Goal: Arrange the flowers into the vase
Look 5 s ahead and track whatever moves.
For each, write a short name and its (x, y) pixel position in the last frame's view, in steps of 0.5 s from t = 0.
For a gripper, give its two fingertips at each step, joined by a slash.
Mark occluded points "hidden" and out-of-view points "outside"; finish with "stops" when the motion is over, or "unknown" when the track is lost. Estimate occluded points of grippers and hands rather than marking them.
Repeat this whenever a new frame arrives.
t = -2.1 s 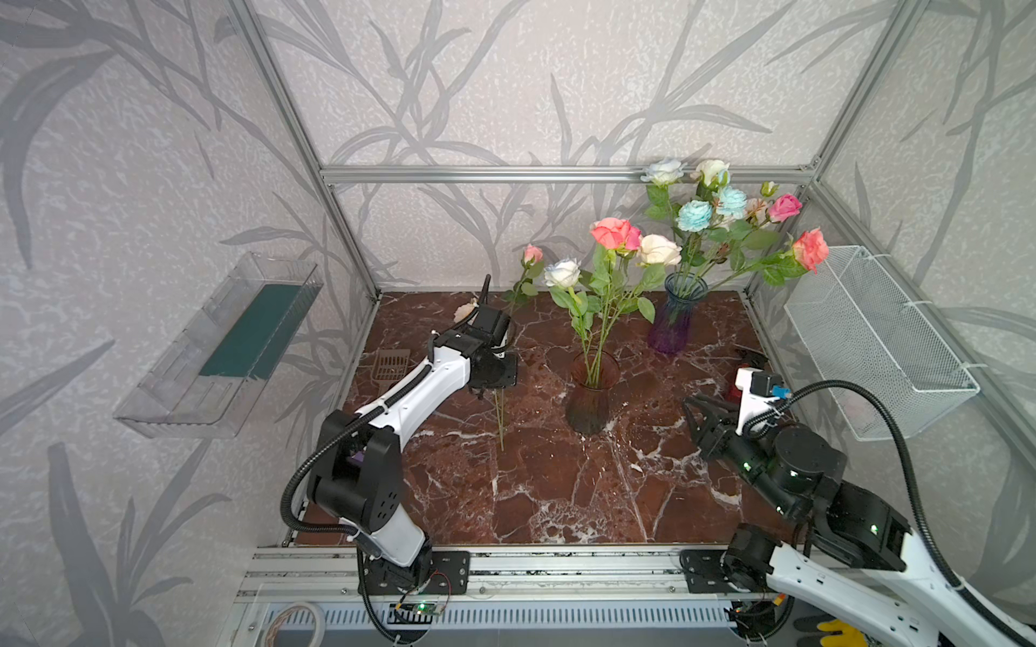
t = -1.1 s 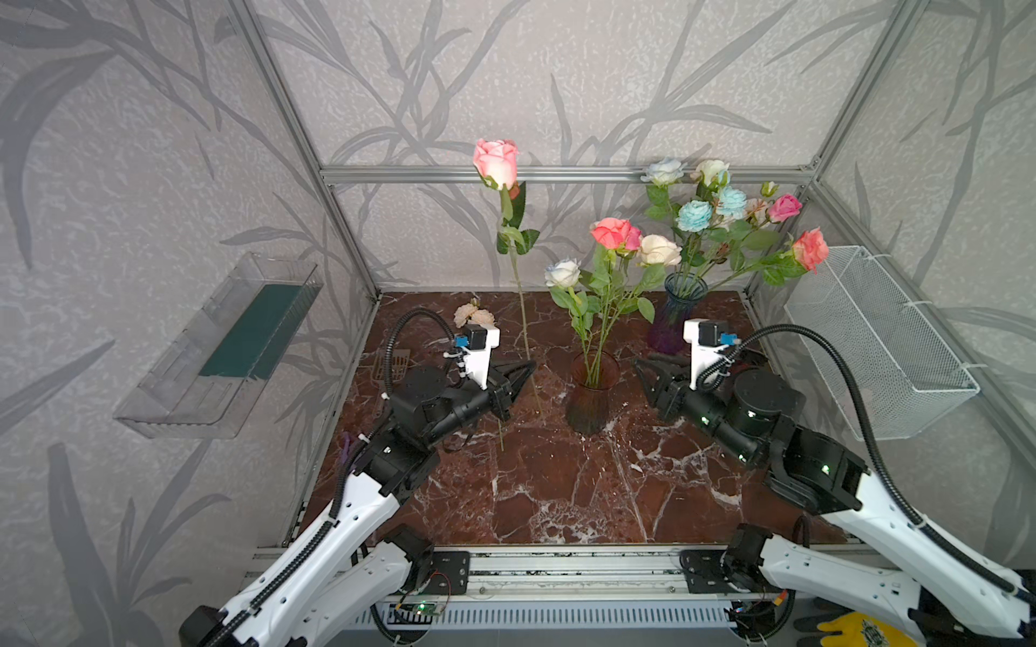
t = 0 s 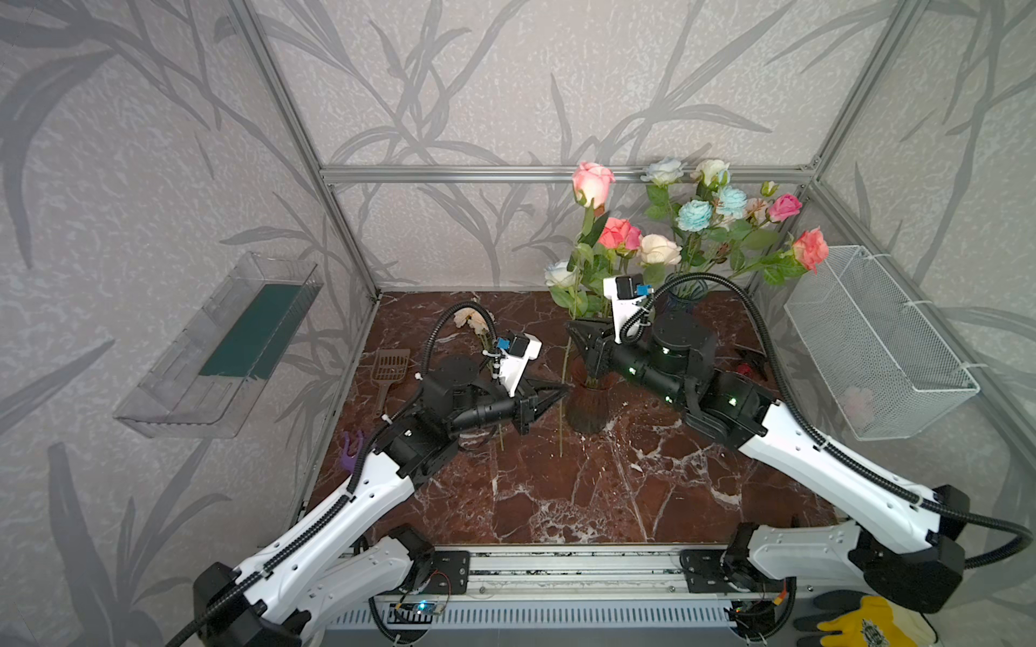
pink rose with stem: (580, 272) (587, 269) (622, 250) (636, 241) (621, 264) (607, 291) (590, 315) (571, 310) stops
robot's left gripper: (568, 390)/(568, 390) (561, 383)/(574, 397) (513, 358)/(534, 370) (506, 354)/(528, 363) (505, 352)/(527, 360) (504, 351)/(526, 359) (506, 351)/(528, 359) (501, 354)/(524, 358) (480, 358)/(504, 356) (480, 379)/(497, 377) (491, 385)/(496, 385)
robot's right gripper: (568, 324)/(573, 322) (567, 324)/(568, 324) (624, 286)/(625, 286) (610, 279)/(611, 279) (607, 307)/(607, 307) (597, 324)/(608, 323) (594, 335)/(610, 333) (621, 346)/(637, 344) (655, 365)/(670, 362) (675, 399)/(689, 397) (676, 405)/(690, 403)

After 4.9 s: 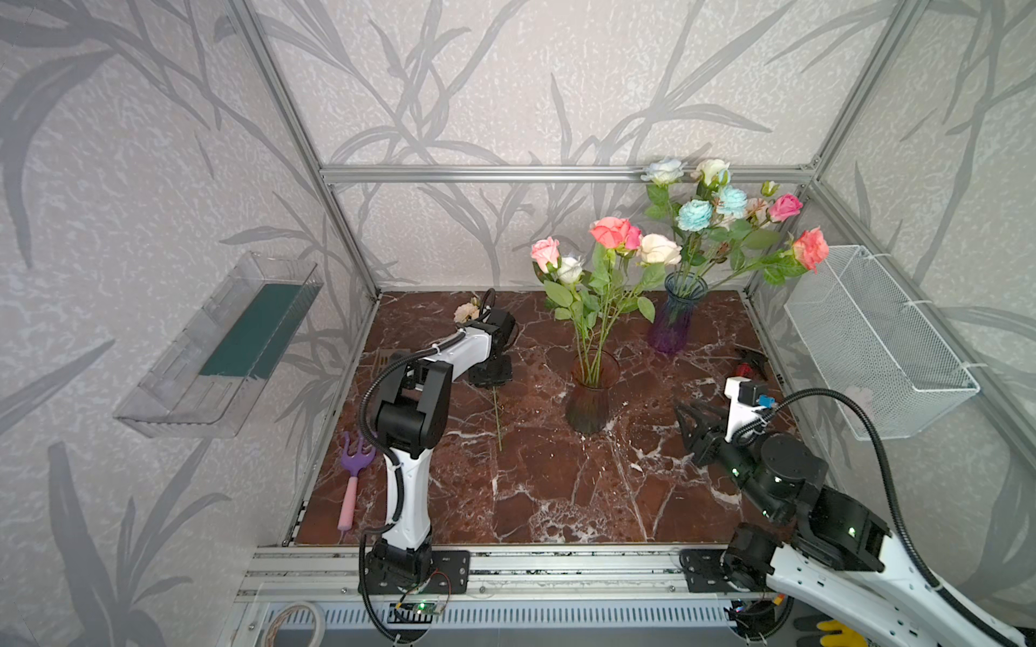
peach flower stem with bud: (484, 356) (486, 354) (487, 320) (512, 290) (545, 261) (552, 252) (552, 248) (588, 237) (648, 224) (649, 232) (638, 254)
robot's left gripper: (490, 385)/(497, 385) (492, 381)/(493, 381) (493, 348)/(493, 348) (505, 317)/(506, 317) (548, 339)/(548, 340) (552, 341)/(552, 341) (552, 339)/(552, 340) (504, 326)/(526, 336) (479, 317)/(502, 320) (475, 314)/(498, 315) (474, 312)/(496, 312)
robot's right gripper: (676, 405)/(690, 402) (676, 405)/(690, 403) (665, 398)/(678, 396) (644, 391)/(657, 388) (591, 370)/(605, 363) (545, 370)/(559, 361) (542, 362)/(542, 361) (560, 356)/(561, 356) (610, 325)/(611, 324) (617, 324)/(618, 324) (610, 346)/(611, 346)

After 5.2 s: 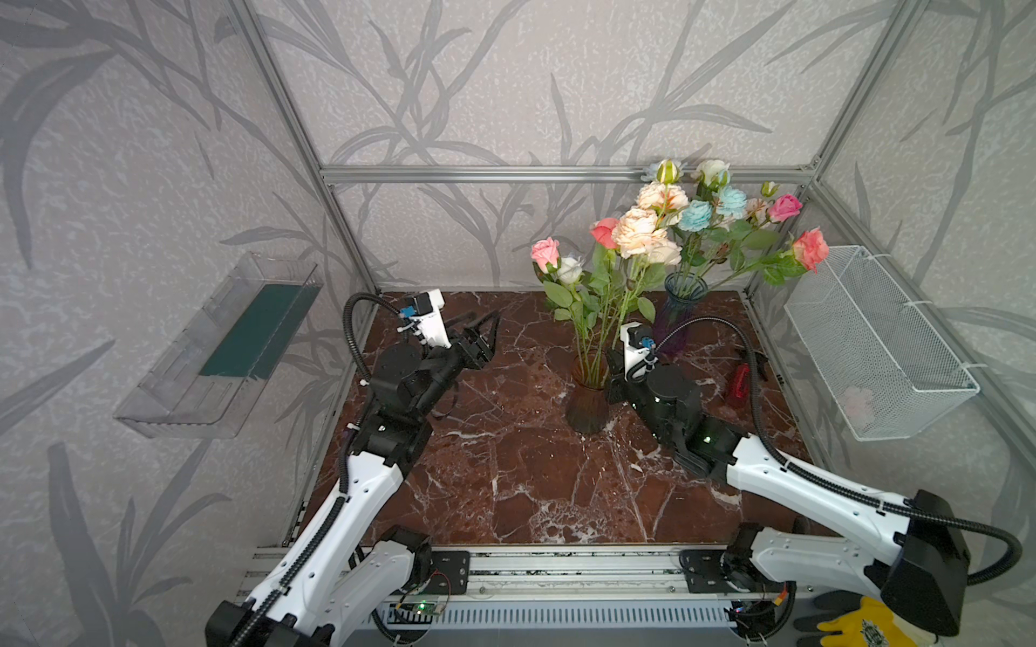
peach flower stem with bud: (633, 264) (621, 292) (615, 307) (615, 307) (615, 307) (615, 307) (615, 307) (615, 307) (614, 307) (609, 304) (605, 302)
robot's right gripper: (608, 349)/(610, 348) (605, 353)/(611, 351) (608, 358)/(619, 354) (635, 345)/(650, 343) (605, 353)/(618, 351) (604, 352)/(613, 350) (642, 367)/(652, 366) (632, 416)/(639, 417) (612, 415)/(619, 418) (599, 410)/(605, 412) (624, 391)/(636, 395)

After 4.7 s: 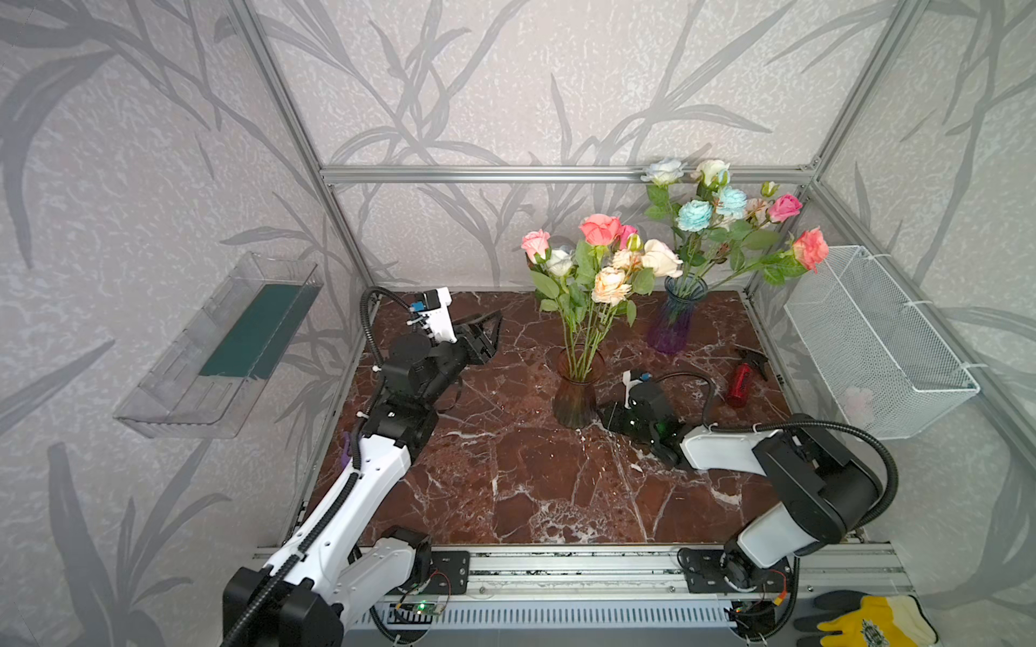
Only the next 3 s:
robot's left gripper: (479, 314)/(498, 313) (438, 333)/(479, 325) (414, 393)/(457, 387) (416, 382)/(457, 380) (407, 387)/(447, 382) (400, 379)/(439, 371) (400, 381)/(440, 373)
robot's right gripper: (598, 408)/(604, 410) (647, 383)/(680, 387) (670, 398)/(714, 392) (662, 398)/(700, 388) (656, 392)/(694, 382) (667, 373)/(706, 370) (667, 375)/(706, 372)

